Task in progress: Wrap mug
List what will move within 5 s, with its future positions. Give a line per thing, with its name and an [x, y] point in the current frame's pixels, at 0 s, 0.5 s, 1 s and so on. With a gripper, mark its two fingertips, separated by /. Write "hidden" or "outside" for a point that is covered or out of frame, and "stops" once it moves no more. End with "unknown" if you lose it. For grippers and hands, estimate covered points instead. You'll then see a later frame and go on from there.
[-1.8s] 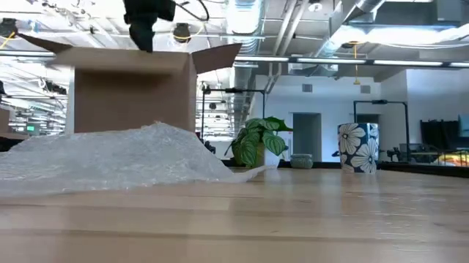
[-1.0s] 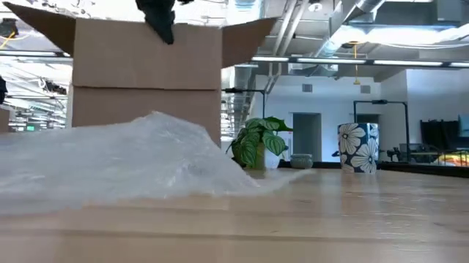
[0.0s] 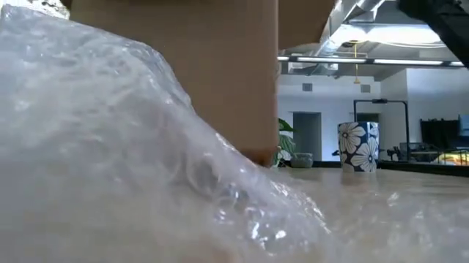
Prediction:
brown cardboard box: [172, 53] [164, 59] [163, 60] [163, 60] [172, 62] [194, 66] [196, 75] [196, 75] [196, 75] [194, 77] [188, 86]
left gripper: outside outside outside outside outside outside outside outside outside [194, 4]/[196, 1] [182, 34]/[184, 31]

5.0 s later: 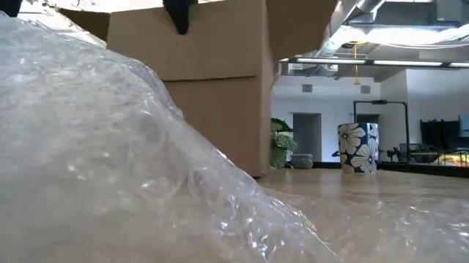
brown cardboard box: [188, 86] [170, 89] [138, 81] [115, 86] [111, 93] [111, 93] [111, 93] [111, 93] [114, 92] [125, 91] [134, 91]
clear bubble wrap sheet: [143, 164] [143, 164] [143, 164] [143, 164] [143, 164] [143, 164] [143, 164] [143, 164] [143, 164] [145, 167] [157, 172]
potted plant with striped leaves: [264, 145] [248, 148] stops
left gripper: [182, 34]/[184, 31] [178, 39]/[180, 37] [147, 29]/[150, 28] [123, 40]/[127, 38] [116, 56]/[121, 53] [114, 23]/[119, 26] outside outside outside [151, 56]/[134, 47] [73, 106]/[99, 102]

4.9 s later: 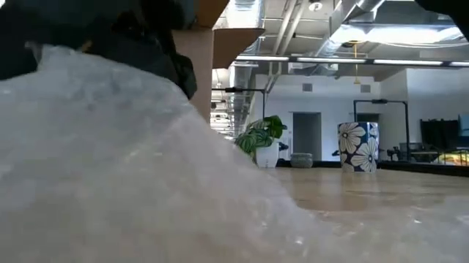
brown cardboard box: [133, 91] [135, 90] [136, 89] [137, 89] [138, 89] [141, 89] [146, 89] stops
clear bubble wrap sheet: [152, 175] [174, 159] [196, 142] [267, 130] [291, 115] [55, 62] [48, 33] [286, 110] [279, 157] [277, 170] [273, 180]

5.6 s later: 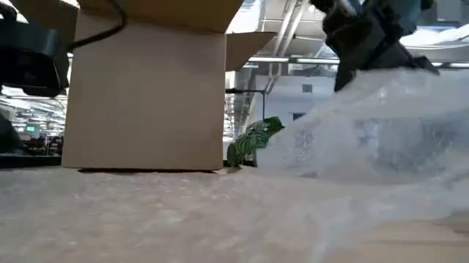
clear bubble wrap sheet: [267, 181] [300, 142] [308, 153] [296, 158] [249, 172] [235, 181] [224, 188] stops
blue mug with white flowers: [358, 148] [358, 148] [358, 148] [358, 148] [358, 148] [358, 148] [358, 148] [358, 148] [358, 148] [363, 142] [386, 110]
right gripper: [392, 159]/[418, 150] [402, 111]/[409, 108] outside [385, 132]/[392, 130] [468, 92]/[468, 84] [404, 79]/[398, 68] [354, 73]/[343, 61] [355, 97]/[348, 88] [356, 120]/[354, 114] [361, 134]/[363, 130] [383, 98]/[385, 94]

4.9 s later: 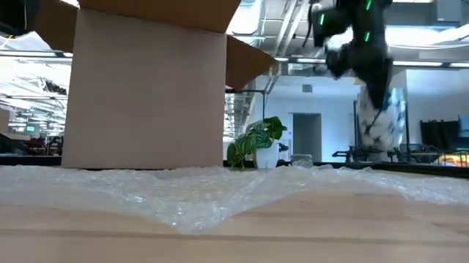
clear bubble wrap sheet: [224, 188] [224, 188] [224, 187] [224, 186] [224, 185] [236, 189] [238, 191] stops
blue mug with white flowers: [381, 119] [406, 72] [386, 88] [366, 104] [347, 121] [412, 131] [331, 81] [293, 70] [307, 94] [322, 118] [324, 128]
right gripper: [378, 110]/[381, 106] [402, 50]/[403, 47] [378, 67]/[382, 64] [354, 84]/[361, 81] [330, 101]/[340, 97] [407, 120]/[412, 114] [314, 56]/[325, 55] [270, 41]/[284, 41] [286, 73]/[300, 70] [303, 104]/[316, 99] outside

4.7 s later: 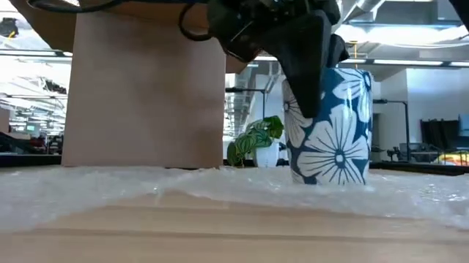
clear bubble wrap sheet: [238, 191] [239, 192] [241, 193] [242, 194] [216, 175] [227, 190] [198, 179] [176, 169] [155, 159] [201, 135] [289, 146]
blue mug with white flowers: [328, 128] [322, 128] [317, 128] [312, 129] [312, 129] [312, 129] [313, 129] [296, 127] [279, 126] stops

